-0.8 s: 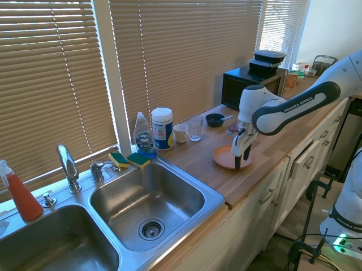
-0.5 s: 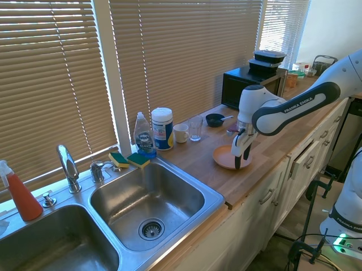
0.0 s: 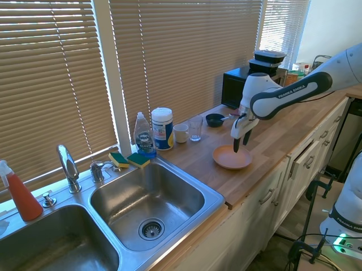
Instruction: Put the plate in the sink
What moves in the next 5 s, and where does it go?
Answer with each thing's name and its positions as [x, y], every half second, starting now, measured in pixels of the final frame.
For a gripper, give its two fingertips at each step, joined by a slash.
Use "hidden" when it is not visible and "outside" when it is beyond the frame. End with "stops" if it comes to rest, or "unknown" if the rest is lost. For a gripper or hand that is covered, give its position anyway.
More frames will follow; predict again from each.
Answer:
orange plate: [232, 157] [232, 157] [232, 157] [232, 157] [232, 157] [231, 158] [230, 159] [228, 159] [222, 154] [203, 158] [180, 176]
gripper: [244, 143]/[235, 150] [243, 137]/[235, 142] [243, 144]/[236, 148] [243, 147]/[237, 151] [241, 150]/[236, 154] [239, 151]/[235, 153] [237, 151]/[236, 152] [235, 151]/[235, 151] [230, 143]/[230, 143] [213, 145]/[213, 145] [190, 156]/[190, 156]

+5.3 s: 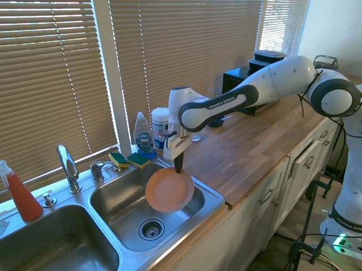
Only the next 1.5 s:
orange plate: [170, 190] [164, 201] [159, 213] [155, 222]
gripper: [179, 170]/[179, 170] [162, 186]/[162, 186] [160, 195]/[160, 195] [160, 192]/[157, 195]

